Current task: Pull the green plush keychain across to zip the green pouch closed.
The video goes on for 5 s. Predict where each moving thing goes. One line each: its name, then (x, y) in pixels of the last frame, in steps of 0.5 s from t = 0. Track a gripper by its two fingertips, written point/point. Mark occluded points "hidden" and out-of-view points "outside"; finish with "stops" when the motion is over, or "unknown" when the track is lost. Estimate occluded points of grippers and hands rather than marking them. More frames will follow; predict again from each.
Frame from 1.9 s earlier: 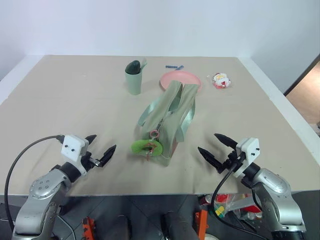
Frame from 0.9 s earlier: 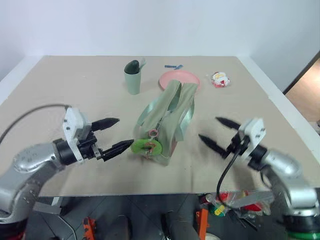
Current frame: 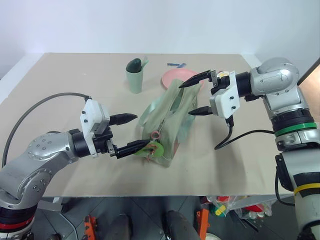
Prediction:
green zippered pouch: (169, 121) (170, 121) (176, 110) (178, 114) (182, 116) (181, 116) (181, 115) (177, 114) (169, 113) (166, 119) (165, 122)
green plush keychain: (149, 148) (150, 146) (148, 127) (141, 122) (143, 126) (143, 126) (142, 125) (136, 117) (124, 101) (121, 107) (119, 110)
left gripper: (138, 116)/(150, 140) (137, 116)/(150, 139) (137, 115)/(150, 138) (137, 116)/(150, 139) (139, 118)/(152, 140) (142, 118)/(155, 142) (142, 118)/(155, 142) (141, 118)/(154, 142) (133, 118)/(145, 139) (109, 118)/(123, 125) (101, 120)/(113, 117)
right gripper: (178, 87)/(188, 113) (182, 109)/(190, 113) (188, 99)/(193, 103) (184, 104)/(186, 107) (193, 81)/(194, 101) (213, 84)/(209, 107) (216, 87)/(210, 106) (216, 93)/(210, 99) (209, 102)/(203, 108) (207, 110)/(201, 115) (206, 114)/(200, 119)

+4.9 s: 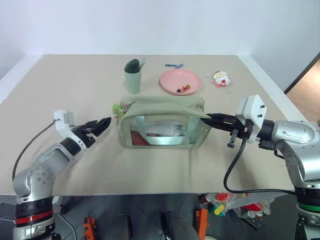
green zippered pouch: (165, 122) (166, 122) (167, 123) (168, 123) (168, 122) (168, 123) (166, 123) (167, 122) (168, 121) (172, 123) (175, 128)
green plush keychain: (119, 110) (119, 110) (122, 90) (135, 75) (168, 85) (166, 95) (157, 94) (157, 92) (158, 90) (156, 98) (158, 107)
left gripper: (98, 121)/(111, 117) (113, 119)/(121, 117) (116, 92)/(120, 93) (129, 71)/(131, 73) (165, 77)/(167, 79) (161, 85)/(168, 95) (144, 81)/(155, 104) (137, 95)/(145, 108) (129, 109)/(135, 112) (132, 116)/(138, 119) (134, 121)/(140, 124)
right gripper: (206, 114)/(200, 119) (206, 115)/(201, 119) (208, 115)/(202, 119) (210, 115)/(204, 119) (210, 114)/(205, 119) (210, 114)/(204, 119) (207, 113)/(202, 118) (208, 112)/(201, 121) (208, 111)/(199, 123) (195, 81)/(185, 98) (177, 75)/(173, 93)

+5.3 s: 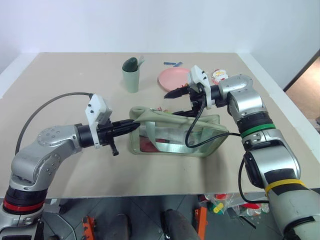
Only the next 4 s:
green zippered pouch: (178, 132) (178, 131) (178, 131) (177, 129) (174, 121) (169, 103) (158, 96) stops
green plush keychain: (162, 113) (163, 113) (164, 112) (165, 107) (168, 88) (173, 56) (214, 68) (199, 111) (199, 111)
left gripper: (134, 121)/(140, 124) (135, 118)/(141, 121) (135, 116)/(142, 119) (135, 114)/(141, 117) (133, 107)/(140, 109) (131, 91)/(137, 92) (121, 93)/(126, 94) (121, 93)/(126, 94) (118, 95)/(128, 99)
right gripper: (164, 97)/(171, 113) (160, 109)/(169, 115) (162, 108)/(167, 112) (163, 103)/(164, 105) (168, 83)/(167, 86) (176, 48)/(174, 52) (217, 61)/(214, 65) (197, 109)/(194, 111) (202, 94)/(196, 100)

